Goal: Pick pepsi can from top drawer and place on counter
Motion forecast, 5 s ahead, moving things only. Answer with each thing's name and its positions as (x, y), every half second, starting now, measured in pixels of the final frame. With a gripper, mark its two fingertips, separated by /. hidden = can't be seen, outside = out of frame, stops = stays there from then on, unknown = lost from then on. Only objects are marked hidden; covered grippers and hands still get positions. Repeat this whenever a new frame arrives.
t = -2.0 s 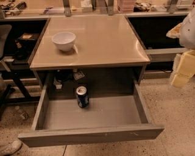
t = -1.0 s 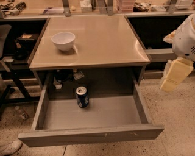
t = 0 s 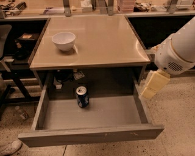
robot gripper with yellow fingers: (143, 98)/(151, 49) (134, 108)/(144, 61) (127, 113)/(139, 68) (120, 115)/(134, 73) (110, 117)/(124, 78) (101, 118)/(116, 81) (100, 117)/(116, 81) (91, 115)/(108, 81) (86, 114)/(104, 82) (83, 115)/(101, 83) (78, 115)/(96, 85)

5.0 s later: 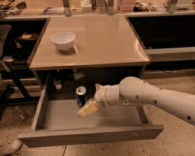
blue pepsi can: (82, 97) (82, 97) (82, 97) (82, 97) (82, 97) (82, 97) (83, 97) (85, 92) (88, 87) (91, 82) (94, 77)
robot gripper with yellow fingers: (78, 115)/(96, 85) (76, 113)/(93, 85) (74, 109)/(90, 85) (74, 104)/(87, 85) (73, 99)/(83, 85) (74, 98)/(83, 85) (75, 97)/(83, 86) (77, 92)/(86, 81) (79, 87)/(88, 76) (81, 82)/(90, 71) (84, 77)/(92, 66)

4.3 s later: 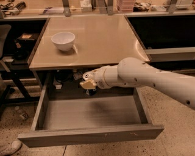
blue pepsi can: (90, 83) (93, 79) (96, 74) (98, 68) (100, 60) (101, 50) (101, 43) (101, 40) (99, 41) stops
robot gripper with yellow fingers: (80, 84)/(89, 73) (83, 79)/(92, 68) (85, 74)/(94, 63) (88, 68)/(96, 57) (90, 60)/(99, 48) (91, 49)/(99, 37) (92, 41)/(100, 31) (93, 37)/(100, 28) (91, 37)/(98, 29) stops

